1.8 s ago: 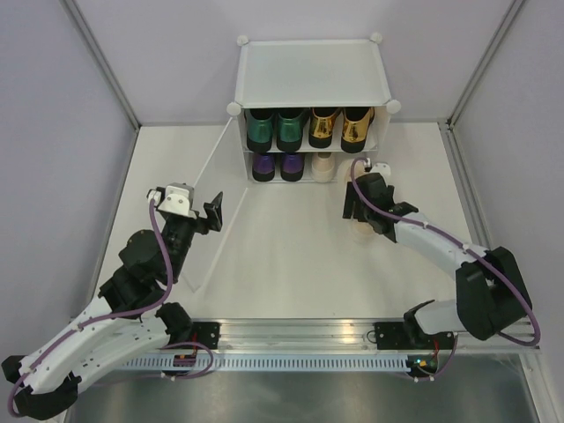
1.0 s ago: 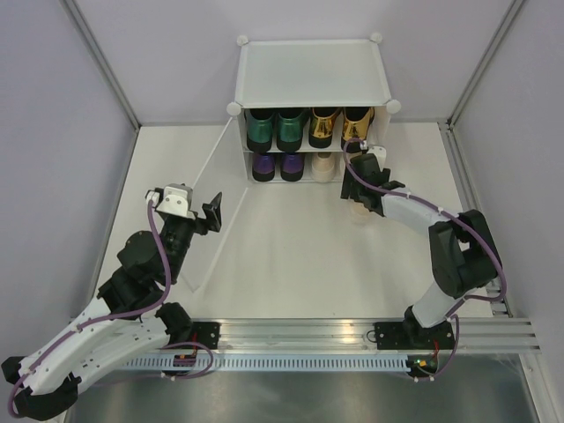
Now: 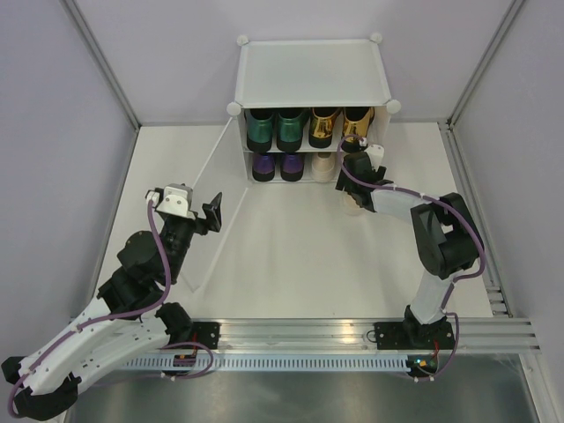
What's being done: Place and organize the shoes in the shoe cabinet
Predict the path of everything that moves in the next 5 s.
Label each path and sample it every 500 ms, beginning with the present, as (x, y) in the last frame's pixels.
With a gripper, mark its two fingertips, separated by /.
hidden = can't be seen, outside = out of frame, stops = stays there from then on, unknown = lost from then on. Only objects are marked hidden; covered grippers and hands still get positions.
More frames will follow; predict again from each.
beige lace-up shoe: (354, 182) (354, 182) (354, 182) (354, 182) (354, 181) (352, 176) (352, 170) (352, 164) stops
robot's right gripper: (346, 182)/(368, 187) (344, 178)/(370, 184) (350, 156)/(377, 165) (352, 206)/(378, 212) (345, 213)/(371, 216) (343, 203)/(364, 205) (344, 193)/(364, 197) (345, 179)/(365, 184) (347, 178)/(367, 179) (342, 182)/(362, 178) (344, 180)/(363, 176)

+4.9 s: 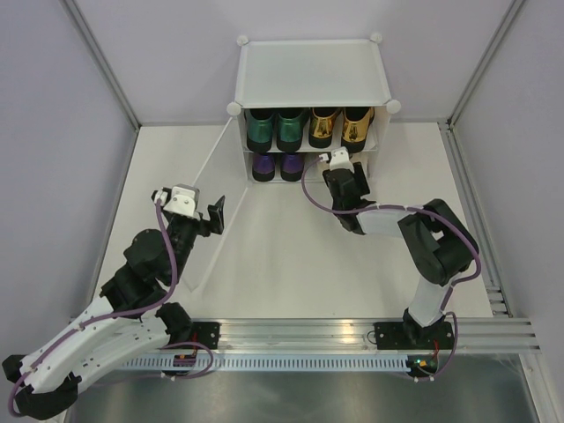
robot's right gripper: (344, 181)/(363, 176) (347, 180)/(365, 175) (348, 177)/(365, 171) (347, 176)/(365, 170) (346, 176)/(364, 172) (342, 175)/(362, 172) (332, 169)/(359, 165) (347, 175)/(355, 175) (354, 182)/(361, 183) (357, 179)/(363, 181) (357, 170)/(377, 176)

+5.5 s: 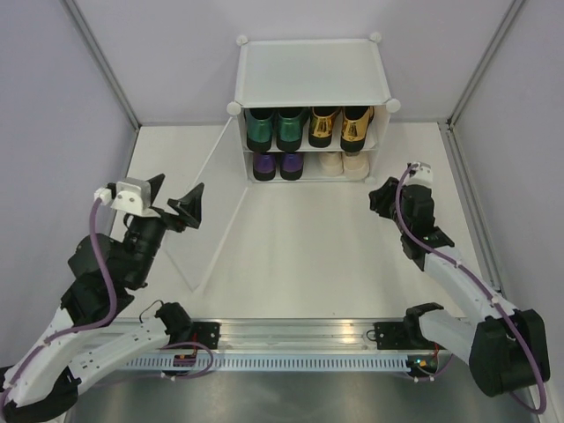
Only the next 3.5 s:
translucent white cabinet door: (211, 210) (216, 211) (222, 212) (285, 199) (311, 159) (312, 146) stops
robot's left gripper: (166, 174)/(201, 182) (124, 176)/(164, 168) (146, 192)/(178, 183) (275, 193)/(300, 201) (314, 144)/(343, 148) (303, 152)/(332, 154) (208, 169)/(240, 173) (188, 204)/(221, 206)
robot's right gripper: (371, 192)/(382, 195) (387, 216)/(398, 219) (383, 224)/(397, 230) (406, 211)/(421, 218) (434, 212)/(452, 220) (421, 212)/(446, 221) (384, 202)/(413, 210) (386, 199)/(416, 209)

